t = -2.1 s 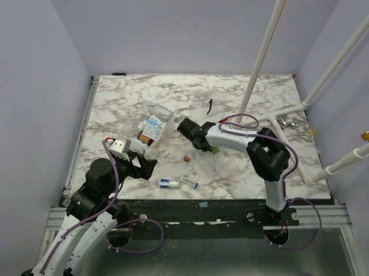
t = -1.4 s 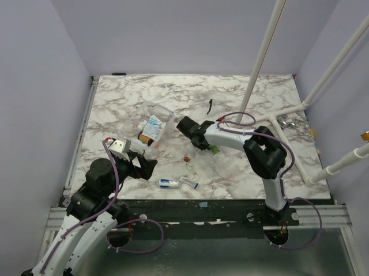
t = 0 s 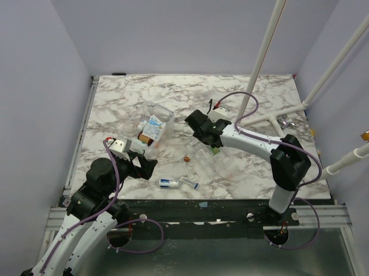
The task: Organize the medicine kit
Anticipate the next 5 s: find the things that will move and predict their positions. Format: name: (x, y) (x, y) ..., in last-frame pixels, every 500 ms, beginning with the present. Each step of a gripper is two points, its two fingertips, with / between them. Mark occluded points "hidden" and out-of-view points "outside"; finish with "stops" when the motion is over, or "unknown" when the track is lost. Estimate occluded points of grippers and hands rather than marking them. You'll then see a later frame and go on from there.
robot's right gripper: (200, 133)/(208, 137) (196, 147)/(207, 147) (187, 168)/(197, 163) (186, 173)/(194, 168) (183, 170)/(187, 167) (185, 169)/(188, 167) (185, 170)/(187, 169) (189, 170)/(189, 170) (191, 174)/(191, 174) (190, 177)/(190, 177) (188, 180)/(192, 173)

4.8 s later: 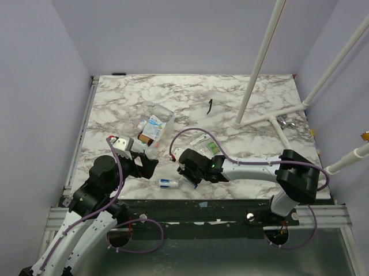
robot's right gripper: (188, 179)/(190, 175) (187, 181)/(194, 171) (189, 185)/(195, 175) (187, 183)/(189, 180) (189, 174)/(189, 174) (192, 152)/(192, 152) (198, 142)/(198, 142) (204, 139)/(204, 139) stops

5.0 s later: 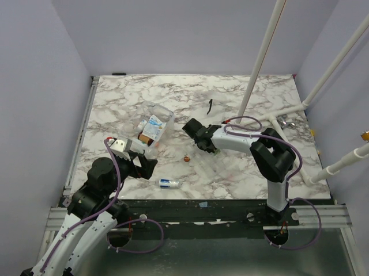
white roll with blue label: (169, 183) (169, 183) (169, 183) (169, 183) (169, 183) (169, 183) (169, 183) (169, 183) (169, 182) (171, 173) (170, 158)
robot's left gripper: (138, 153)/(157, 160) (138, 153)/(157, 160) (138, 153)/(157, 160) (138, 153)/(157, 160) (138, 153)/(157, 160) (135, 152)/(154, 158) (132, 152)/(151, 157) (127, 151)/(148, 155) stops
robot's right gripper: (202, 138)/(204, 140) (203, 137)/(205, 139) (205, 135)/(207, 138) (200, 130)/(206, 132) (188, 148)/(198, 145) (175, 172)/(181, 160) (168, 181)/(171, 166) (167, 189)/(168, 175) (168, 185)/(169, 180) (171, 177)/(172, 174) (173, 161)/(174, 158)

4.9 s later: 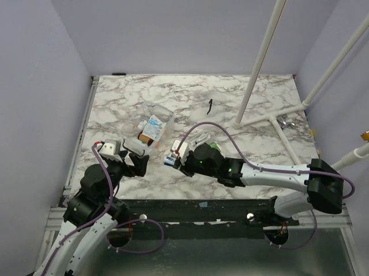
white roll with blue label: (173, 163) (158, 139) (143, 133) hidden (144, 141) stops
robot's right gripper: (173, 165)/(175, 162) (158, 142)/(160, 139) (143, 133)/(145, 130) (141, 131)/(144, 128) (138, 133)/(146, 125) (154, 122)/(166, 115) (172, 140)/(184, 136) (174, 160)/(185, 156) (177, 164)/(188, 161) (181, 163)/(193, 160) (178, 159)/(189, 156)

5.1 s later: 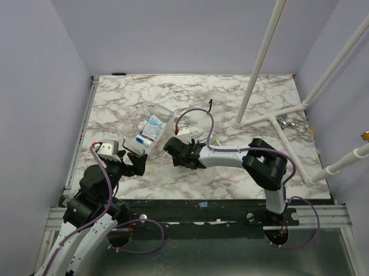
robot's right gripper: (178, 159)/(189, 156) (180, 158)/(188, 156) (182, 157)/(186, 157) (182, 149)/(186, 148) (208, 147)/(212, 147) (222, 152)/(226, 152) (226, 156)/(230, 156) (224, 155)/(231, 156) (221, 147)/(230, 148) (192, 125)/(202, 126) (168, 125)/(181, 127)

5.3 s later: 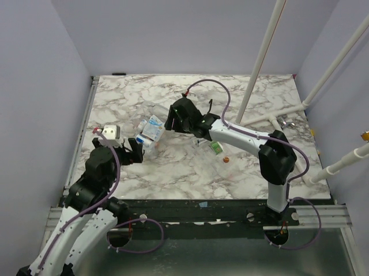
white roll with blue label: (144, 141) (144, 141) (144, 141) (144, 141) (145, 141) (148, 140) (156, 139) (159, 149) (163, 152) stops
clear plastic medicine box: (150, 129) (150, 129) (150, 129) (150, 129) (151, 129) (152, 128) (153, 129) (154, 137) (158, 141) stops
robot's left gripper: (118, 143)/(141, 144) (121, 128)/(144, 131) (119, 116)/(139, 118) (124, 111)/(140, 113) (127, 116)/(139, 117) (134, 120)/(136, 120) (135, 130)/(136, 129) (139, 140)/(140, 140) (140, 149)/(145, 146) (138, 144)/(150, 141) (135, 139)/(148, 138)
robot's right gripper: (165, 126)/(177, 127) (177, 126)/(190, 127) (195, 140)/(209, 140) (200, 155)/(212, 152) (199, 156)/(211, 154) (199, 157)/(212, 154) (204, 152)/(217, 148) (204, 149)/(216, 144) (206, 150)/(216, 143) (206, 153)/(213, 148) (206, 151)/(211, 148)

